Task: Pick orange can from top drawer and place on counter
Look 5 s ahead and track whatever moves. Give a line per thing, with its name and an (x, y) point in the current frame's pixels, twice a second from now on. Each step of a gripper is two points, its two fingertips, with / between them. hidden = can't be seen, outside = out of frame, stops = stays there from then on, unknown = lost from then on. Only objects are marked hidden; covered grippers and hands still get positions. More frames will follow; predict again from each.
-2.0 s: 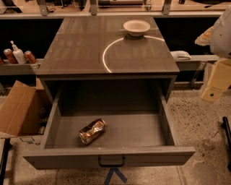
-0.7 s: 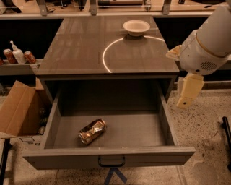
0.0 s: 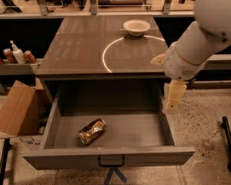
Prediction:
orange can: (93, 131) (93, 131) (93, 131) (93, 131) (93, 131) (93, 131) (93, 131) (93, 131) (92, 131) (90, 130) (90, 127)
robot gripper: (166, 113)/(151, 62) (154, 118)/(134, 72) (144, 122)/(120, 82) (139, 123)/(112, 85) (133, 124)/(104, 89) (123, 126)/(92, 94) (115, 132)/(83, 102) (109, 137)/(77, 109) (104, 139)/(78, 115) (98, 137)/(81, 121) (96, 134)/(83, 120)

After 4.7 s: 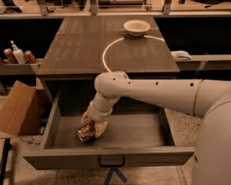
orange can: (90, 129) (90, 126) (96, 118) (104, 110) (109, 104) (111, 90) (113, 76) (114, 62) (116, 56) (120, 54) (122, 52)
robot gripper: (96, 137)/(82, 123) (96, 133)/(84, 119) (103, 126)/(91, 112) (111, 119)/(99, 104) (115, 113)/(103, 98) (117, 100)/(105, 83) (119, 87)/(107, 69) (119, 74)/(107, 55) (120, 67)/(107, 49) (122, 64)/(109, 47) (123, 61)/(115, 44)

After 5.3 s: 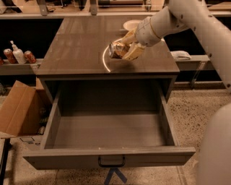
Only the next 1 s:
robot gripper: (123, 59)/(119, 43) (123, 56)/(120, 40) (123, 53)/(122, 37)

